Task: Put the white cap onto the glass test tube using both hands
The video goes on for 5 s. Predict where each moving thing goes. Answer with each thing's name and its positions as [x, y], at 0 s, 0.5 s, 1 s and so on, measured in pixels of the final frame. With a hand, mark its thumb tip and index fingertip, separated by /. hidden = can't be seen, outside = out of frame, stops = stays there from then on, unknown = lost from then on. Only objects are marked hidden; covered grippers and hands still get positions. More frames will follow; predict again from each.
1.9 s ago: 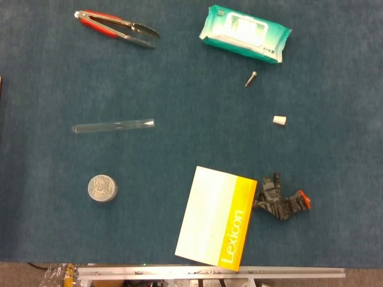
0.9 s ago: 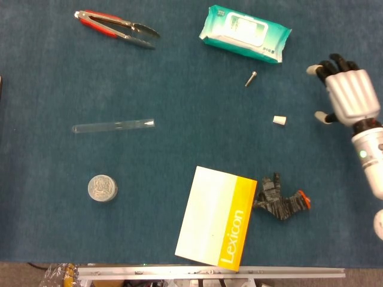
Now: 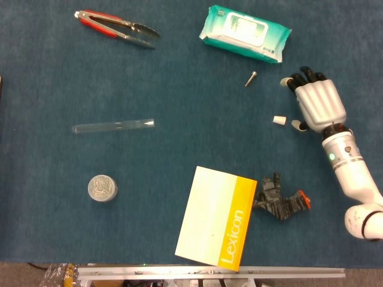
white cap: [279, 120] [277, 119] [274, 117] [272, 115] [272, 115] [272, 115] [272, 115] [271, 115] [270, 114] [278, 94] [289, 75]
right robot hand: [293, 123]/[281, 84] [285, 119]/[274, 81] [277, 115]/[266, 77] [278, 113]/[266, 74] [276, 123]/[269, 97] [273, 122]/[268, 106] [273, 121]/[269, 109] [272, 121]/[270, 110] [270, 119]/[269, 109] [278, 100]/[278, 88] [288, 81]/[290, 69]

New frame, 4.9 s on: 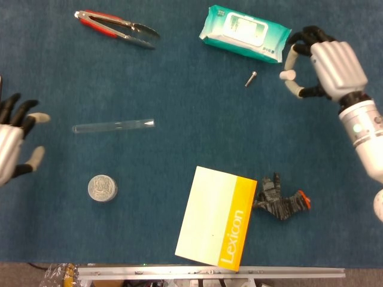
white cap: [287, 75] [296, 72] [301, 72] [305, 72] [309, 72] [313, 71] [318, 70] [320, 70] [322, 69] [324, 68] [315, 70]
left robot hand: [42, 148]/[48, 118] [81, 142]/[84, 120] [101, 134]/[95, 120] [105, 131]/[98, 115] [97, 135]/[101, 117] [101, 134]/[103, 119] [105, 134]/[106, 122] [108, 133]/[109, 122] [109, 132]/[109, 123] stops
right robot hand: [287, 81]/[288, 69] [295, 78]/[297, 67] [300, 78]/[302, 66] [303, 78]/[305, 66] [308, 78]/[309, 66] [312, 77]/[314, 65] [317, 76]/[319, 64] [319, 75]/[322, 64] [321, 75]/[323, 63] [323, 74]/[325, 62] [314, 76]/[316, 64]

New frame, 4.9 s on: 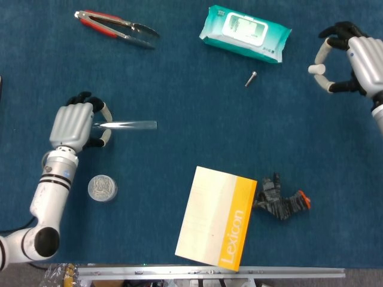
white cap: [317, 69] [305, 72] [270, 83] [236, 93] [210, 103] [196, 110] [188, 115] [184, 116] [182, 116] [181, 118] [179, 120]
glass test tube: [115, 126] [123, 126] [132, 124] [137, 126] [142, 126] [141, 125] [142, 125] [143, 126] [145, 128] [144, 129] [142, 131]
left robot hand: [109, 130]/[110, 121] [117, 131]/[118, 122] [125, 129]/[126, 120] [130, 132]/[132, 122] [135, 133]/[137, 123] [134, 132]/[137, 122] [133, 131]/[136, 122] [136, 133]/[139, 124] [139, 135]/[141, 125] stops
right robot hand: [315, 75]/[318, 63] [304, 78]/[307, 66] [270, 89]/[270, 77] [236, 100]/[237, 87] [212, 109]/[211, 96] [197, 116]/[197, 104] [189, 121]/[189, 108] [185, 122]/[185, 109] [183, 122]/[182, 110] [182, 124]/[181, 111] [180, 126]/[180, 114]

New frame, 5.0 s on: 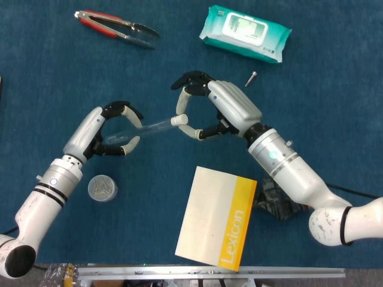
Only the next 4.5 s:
white cap: [179, 120] [179, 120] [186, 120] [175, 122] [164, 128] [159, 134] [156, 137] stops
glass test tube: [142, 131] [141, 130] [140, 127] [131, 128] [123, 131] [119, 132] [115, 135] stops
left robot hand: [138, 137]/[140, 127] [136, 136]/[139, 127] [133, 133]/[135, 124] [122, 134]/[124, 124] [113, 135]/[115, 126] [111, 136]/[113, 128] [110, 139]/[113, 126] [111, 140]/[115, 117] [94, 127]/[96, 94] [26, 123]/[23, 83]
right robot hand: [180, 126]/[180, 114] [181, 126]/[180, 113] [182, 120]/[173, 100] [194, 107]/[185, 86] [232, 83]/[224, 60] [276, 66]/[271, 40] [288, 63]/[284, 37] [294, 61]/[289, 35] [329, 70]/[327, 44] outside

